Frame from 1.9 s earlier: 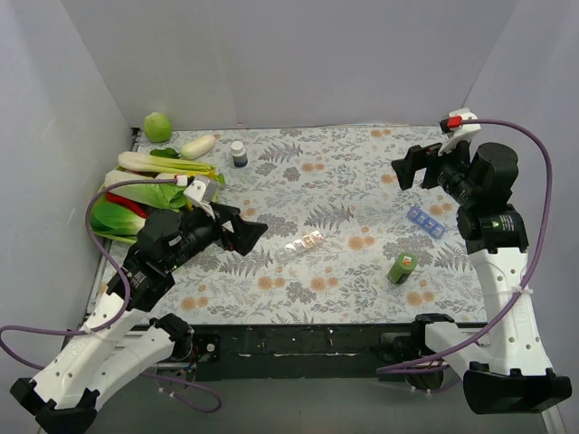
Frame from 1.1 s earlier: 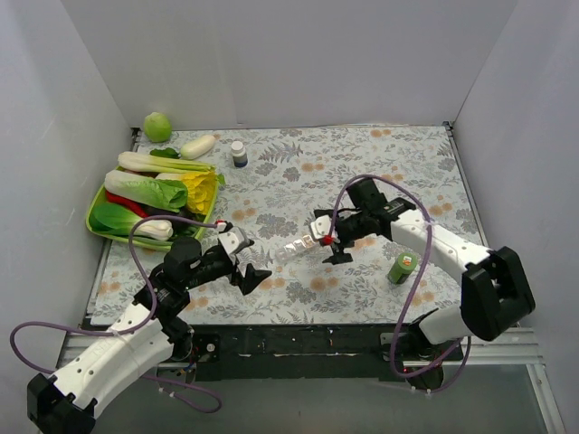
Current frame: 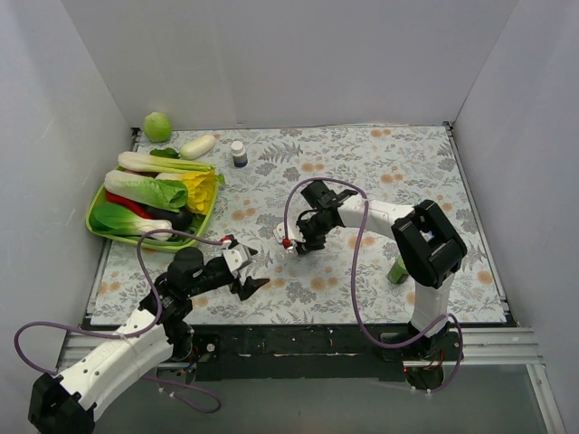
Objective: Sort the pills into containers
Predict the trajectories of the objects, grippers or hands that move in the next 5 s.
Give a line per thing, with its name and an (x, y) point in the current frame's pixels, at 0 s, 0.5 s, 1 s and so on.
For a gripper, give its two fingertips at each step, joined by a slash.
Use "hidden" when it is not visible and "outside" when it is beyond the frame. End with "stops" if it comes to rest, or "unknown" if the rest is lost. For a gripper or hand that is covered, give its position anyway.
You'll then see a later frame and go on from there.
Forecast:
clear pill organizer: (300, 247) (303, 254) (306, 260) (307, 264) (307, 265) (307, 266) (306, 270) stops
robot's left gripper: (258, 253)/(270, 279) (273, 258)/(282, 290) (292, 257)/(298, 282) (290, 252)/(299, 277) (287, 257)/(294, 277) (288, 263)/(292, 276) (286, 263)/(289, 277) (284, 266)/(287, 280) stops
robot's right gripper: (302, 253)/(296, 241) (309, 264)/(304, 251) (307, 269)/(303, 255) (308, 272)/(303, 258) (305, 270)/(300, 256) (305, 271)/(301, 257) (306, 273)/(301, 259) (309, 264)/(304, 244) (307, 280)/(299, 254) (307, 268)/(303, 252) (302, 256)/(302, 248)

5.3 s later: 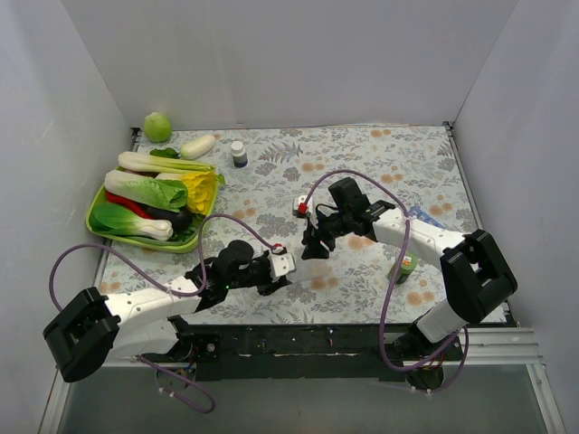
green pill bottle: (402, 269) (402, 269) (402, 269) (402, 269) (402, 269) (402, 269) (374, 265) (353, 261) (347, 266) (338, 274) (322, 276)
green bottle cap: (407, 261) (407, 261) (407, 261) (407, 261) hidden hidden hidden (366, 252) (359, 259) (350, 269) (333, 270)
robot's left gripper: (288, 269)/(291, 282) (296, 262)/(299, 275) (290, 249)/(301, 276) (277, 229)/(295, 260) (271, 249)/(287, 279) (270, 250)/(287, 279) (291, 253)/(302, 286) (335, 253)/(347, 288) (344, 254)/(351, 270) (331, 278)/(334, 295) (317, 275)/(323, 291)
robot's right gripper: (302, 257)/(303, 242) (331, 227)/(337, 202) (353, 233)/(361, 208) (383, 250)/(394, 224) (396, 272)/(408, 248) (401, 272)/(410, 257) (384, 269)/(390, 254) (360, 263)/(362, 248) (356, 260)/(358, 245) (349, 287)/(342, 268) (331, 275)/(329, 249)

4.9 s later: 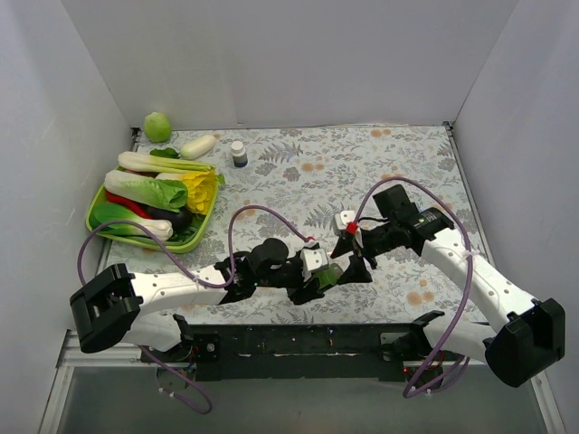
green pill bottle: (324, 278) (317, 270) (312, 271) (307, 273) (303, 274) stops
green bottle cap: (335, 272) (328, 264) (323, 264) (318, 266) (313, 268) stops
robot's left gripper: (320, 278)/(324, 294) (316, 269)/(324, 284) (314, 268)/(323, 282) (303, 275)/(307, 293) (300, 278)/(305, 295) (298, 271)/(305, 287) (300, 267)/(307, 283) (299, 267)/(305, 284) (300, 273)/(305, 291) (299, 269)/(306, 286) (298, 264)/(307, 280)
robot's right gripper: (336, 282)/(331, 257) (322, 265)/(330, 248) (322, 263)/(327, 254) (317, 283)/(308, 265) (313, 275)/(306, 245) (307, 268)/(315, 251) (305, 268)/(310, 258) (311, 275)/(304, 258) (310, 283)/(297, 257) (308, 274)/(310, 255) (307, 263)/(313, 252)

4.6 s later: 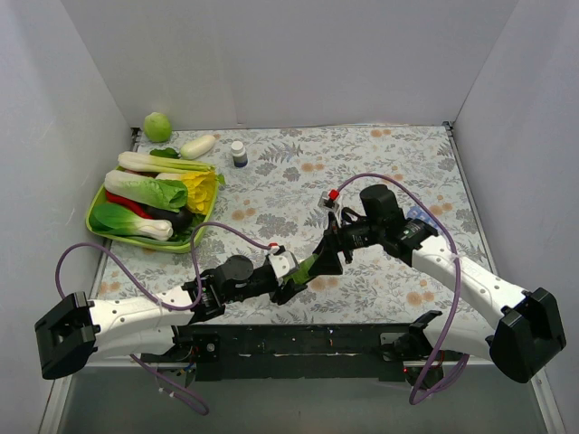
green bottle cap: (313, 264) (311, 266) (308, 269) (306, 271) (303, 272) (306, 268) stops
robot's left gripper: (299, 268)/(307, 284) (298, 264)/(307, 280) (297, 266)/(305, 281) (297, 268)/(304, 285) (298, 275)/(303, 292) (298, 274)/(304, 290) (300, 272)/(307, 288) (298, 273)/(305, 289) (294, 282)/(299, 299) (295, 281)/(301, 298) (296, 277)/(303, 293)
robot's right gripper: (307, 271)/(312, 255) (307, 262)/(313, 252) (307, 263)/(311, 254) (303, 274)/(294, 258) (304, 283)/(288, 254) (306, 277)/(303, 251) (301, 274)/(304, 248) (304, 273)/(303, 260) (312, 285)/(301, 270) (315, 279)/(303, 247) (308, 273)/(315, 253)

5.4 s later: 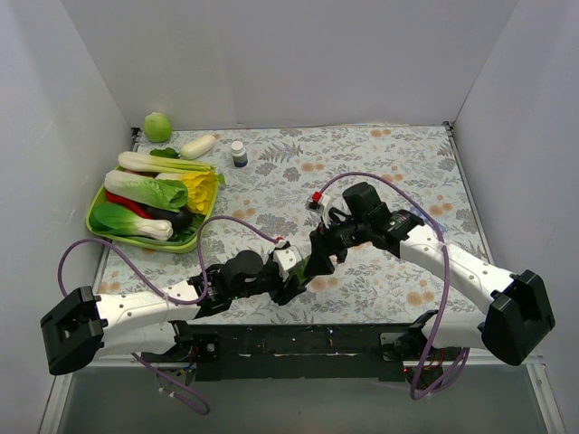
green bottle cap: (308, 267) (308, 264) (311, 270) (309, 273) (307, 271) (307, 269) (305, 271) (309, 267) (333, 215) hidden hidden
robot's left gripper: (298, 272)/(306, 287) (297, 272)/(304, 288) (298, 279)/(304, 296) (296, 281)/(302, 297) (295, 280)/(302, 295) (295, 279)/(302, 295) (295, 278)/(301, 294) (297, 284)/(302, 301) (296, 282)/(300, 299) (294, 274)/(301, 290) (292, 272)/(300, 287)
robot's right gripper: (304, 272)/(312, 257) (305, 272)/(305, 259) (312, 283)/(301, 266) (309, 272)/(301, 242) (300, 275)/(308, 256) (301, 276)/(305, 265) (303, 278)/(297, 262) (307, 273)/(295, 256) (341, 220)/(342, 202) (376, 221)/(384, 212) (376, 207)/(385, 198)

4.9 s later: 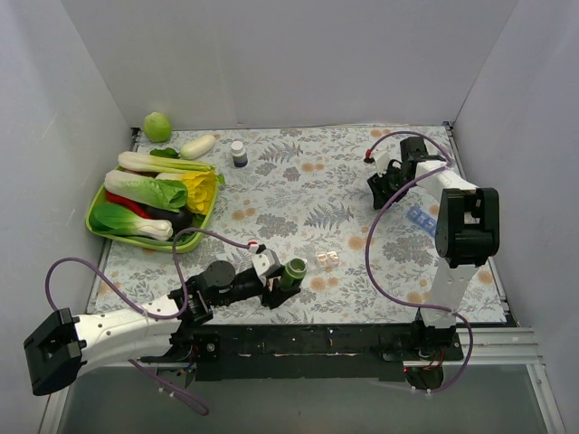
green pill bottle: (292, 275) (292, 278) (298, 283) (302, 285) (304, 284) (303, 279) (304, 274) (304, 271) (304, 269) stops
robot's left gripper: (293, 272)/(300, 288) (292, 274)/(300, 289) (298, 281)/(303, 298) (299, 286)/(303, 302) (301, 284)/(306, 300) (297, 268)/(306, 297) (298, 264)/(308, 291) (300, 260)/(311, 285) (298, 261)/(310, 284) (304, 268)/(311, 282) (301, 267)/(309, 282)
robot's right gripper: (376, 207)/(385, 198) (371, 205)/(386, 189) (343, 242)/(336, 214) (319, 285)/(302, 253) (311, 293)/(300, 275) (312, 285)/(303, 268) (311, 281)/(302, 264) (310, 279)/(302, 262) (310, 276)/(303, 259) (310, 274)/(303, 257) (312, 278)/(301, 249)

